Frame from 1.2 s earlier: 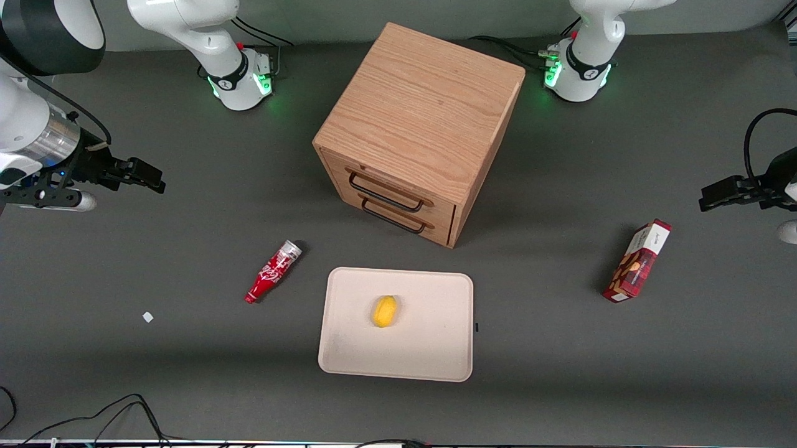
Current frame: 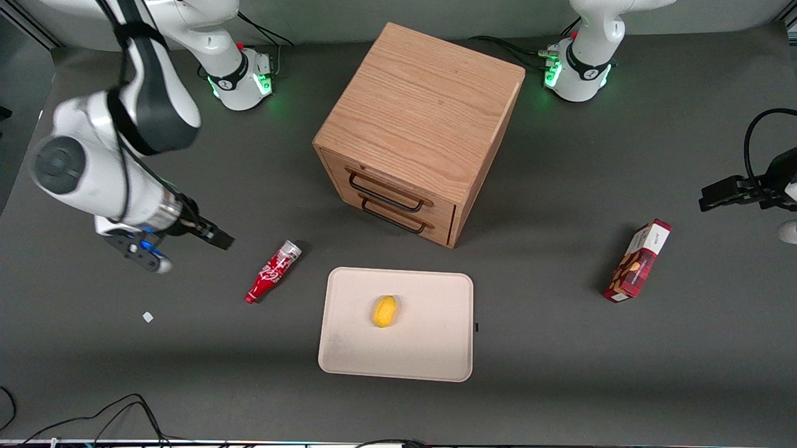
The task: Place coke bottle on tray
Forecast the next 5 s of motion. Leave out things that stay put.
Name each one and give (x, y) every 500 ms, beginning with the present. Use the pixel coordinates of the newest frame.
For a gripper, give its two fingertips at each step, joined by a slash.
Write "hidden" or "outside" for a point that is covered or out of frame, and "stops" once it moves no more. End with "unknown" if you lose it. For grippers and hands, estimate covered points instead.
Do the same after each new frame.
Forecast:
red coke bottle: (274, 270) (274, 270) (274, 270) (274, 270) (274, 270) (273, 270) (249, 265) (222, 257) (195, 248) (183, 248) (254, 290)
gripper: (199, 222)/(231, 242) (242, 244)/(267, 265) (265, 253)/(287, 273) (270, 255)/(292, 274) (271, 256)/(291, 274) (274, 261)/(287, 272) (269, 262)/(282, 273) (225, 245)/(239, 257) (181, 224)/(199, 237) (184, 229)/(202, 242) (261, 271)/(280, 280)

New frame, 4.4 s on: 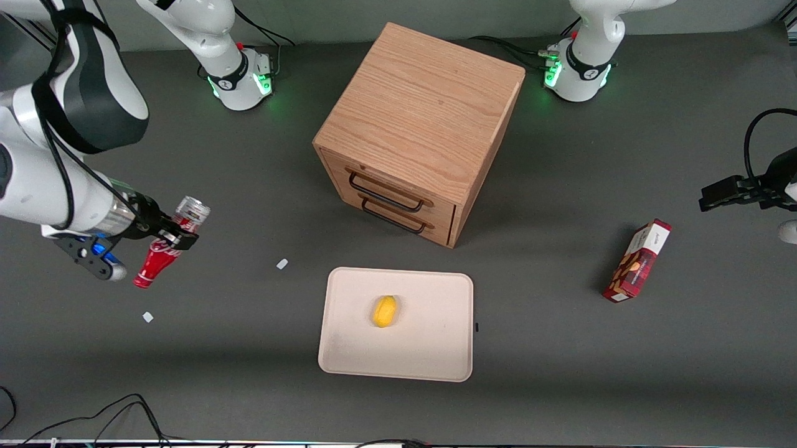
red coke bottle: (172, 241) (243, 284) (299, 316) (319, 323) (327, 325) stops
gripper: (177, 226)/(195, 239) (250, 263)/(269, 272) (293, 301)/(313, 305) (313, 312)/(332, 313) (322, 314)/(341, 316) (324, 314)/(343, 316) (315, 314)/(349, 317) (315, 314)/(349, 317) (314, 317)/(348, 320) (288, 294)/(325, 301) (209, 244)/(249, 248)

